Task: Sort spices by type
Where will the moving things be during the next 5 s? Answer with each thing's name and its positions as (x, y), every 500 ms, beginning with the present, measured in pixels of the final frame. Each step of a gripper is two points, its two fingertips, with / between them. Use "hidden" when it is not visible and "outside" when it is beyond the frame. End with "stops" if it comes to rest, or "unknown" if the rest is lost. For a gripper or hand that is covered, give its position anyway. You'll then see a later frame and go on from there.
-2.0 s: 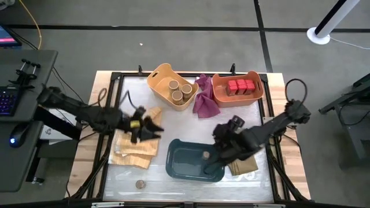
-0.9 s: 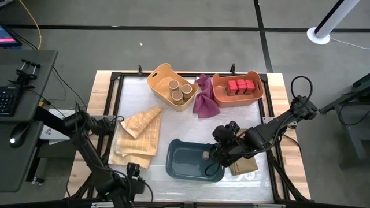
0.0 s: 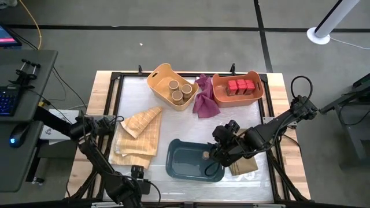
robot's left gripper: (143, 179)/(141, 192) (142, 179)/(141, 189) (142, 180)/(141, 189) (144, 181)/(143, 192) (145, 182)/(144, 189) (146, 163)/(146, 170) (187, 144)/(186, 151) (188, 151)/(188, 157) (188, 148)/(187, 157) (189, 149)/(188, 159) (188, 143)/(187, 154)
robot's right gripper: (208, 143)/(215, 132) (208, 143)/(215, 132) (208, 143)/(215, 131) (208, 143)/(216, 131) (209, 142)/(216, 131) (210, 147)/(217, 136) (206, 150)/(214, 140) (207, 146)/(215, 137) (206, 144)/(215, 136) (206, 144)/(215, 136) (205, 148)/(215, 141)

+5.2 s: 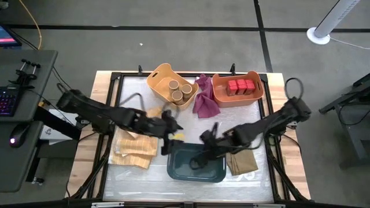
robot's left gripper: (183, 130)/(184, 142) (159, 119)/(161, 129) (157, 124)/(159, 134) (157, 124)/(159, 134) (157, 124)/(159, 134) (157, 124)/(159, 134) (160, 131)/(160, 142) (166, 151)/(162, 162) (170, 153)/(167, 163) (169, 158)/(166, 165) (166, 160)/(164, 167)
robot's right gripper: (196, 160)/(204, 153) (193, 165)/(203, 158) (192, 165)/(203, 160) (192, 161)/(203, 157) (191, 162)/(203, 157) (193, 160)/(199, 157) (179, 157)/(184, 150) (166, 164)/(169, 155) (164, 167)/(166, 159) (163, 167)/(165, 159) (161, 166)/(162, 158)

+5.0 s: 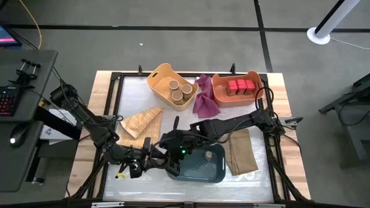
teal plastic bin: (196, 162) (196, 162) (196, 162) (196, 162) (196, 162) (196, 162) (196, 162) (196, 162) (195, 162) (194, 159) (194, 154)
spice jar with silver lid: (160, 162) (159, 163) (158, 163) (159, 162) (160, 160) (160, 154) hidden hidden hidden hidden hidden
robot's left gripper: (166, 160)/(164, 167) (165, 160)/(163, 168) (168, 160)/(165, 169) (167, 162)/(165, 169) (168, 158)/(166, 164) (165, 152)/(163, 158) (176, 147)/(175, 153) (183, 151)/(182, 157) (183, 152)/(182, 158) (184, 157)/(178, 159) (185, 156)/(179, 156)
robot's right gripper: (161, 166)/(162, 158) (160, 166)/(161, 159) (161, 171)/(161, 164) (161, 170)/(162, 162) (162, 167)/(164, 159) (179, 159)/(182, 151) (199, 148)/(204, 139) stops

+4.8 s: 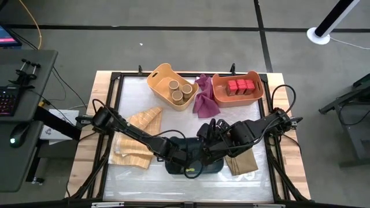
robot's left gripper: (185, 156)/(179, 157) (186, 153)/(180, 153) (184, 154)/(178, 154) (185, 154)/(178, 155) (186, 152)/(178, 153) (188, 156)/(180, 157) (190, 152)/(182, 154) (201, 151)/(191, 152) (198, 141)/(188, 145) (167, 149)/(159, 157) (157, 146)/(151, 157)
robot's right gripper: (200, 145)/(205, 137) (199, 145)/(205, 137) (199, 145)/(205, 137) (199, 145)/(205, 137) (199, 145)/(205, 137) (198, 145)/(203, 137) (198, 145)/(203, 136) (202, 141)/(208, 133) (202, 141)/(208, 133) (200, 127)/(206, 120) (193, 141)/(198, 133)

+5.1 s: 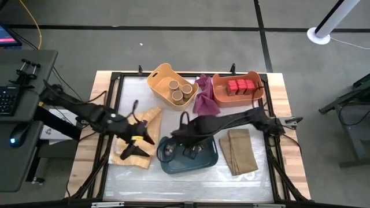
robot's left gripper: (155, 145)/(150, 156) (146, 155)/(140, 166) (149, 153)/(143, 164) (150, 149)/(145, 161) (150, 149)/(145, 161) (150, 149)/(145, 161) (152, 144)/(148, 157) (152, 144)/(148, 156) (152, 143)/(149, 155) stops
robot's right gripper: (193, 145)/(197, 137) (191, 144)/(196, 136) (196, 150)/(201, 144) (195, 147)/(201, 141) (195, 148)/(202, 143) (196, 148)/(200, 144) (191, 144)/(191, 144) (198, 159)/(203, 150) (200, 162)/(198, 149) (202, 162)/(197, 151) (200, 156)/(198, 149)

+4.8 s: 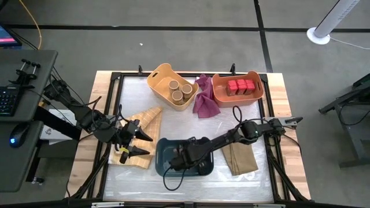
teal plastic bin: (184, 156) (184, 156) (184, 156) (184, 156) (184, 156) (184, 156) (184, 156) (184, 156) (181, 156) (175, 157) (172, 158)
robot's left gripper: (153, 141)/(150, 153) (153, 141)/(150, 153) (161, 138)/(159, 151) (171, 149)/(166, 158) (172, 148)/(168, 157) (174, 148)/(170, 155) (173, 149)/(171, 154) (170, 149)/(167, 153) (167, 145)/(165, 150) (164, 146)/(162, 151) (159, 144)/(158, 149)
robot's right gripper: (201, 159)/(197, 149) (193, 154)/(191, 147) (183, 151)/(183, 143) (173, 158)/(173, 150) (166, 158)/(166, 150) (167, 158)/(167, 150) (166, 158)/(166, 148) (173, 154)/(173, 144) (192, 147)/(193, 137) (199, 148)/(201, 138) (212, 141)/(218, 132)

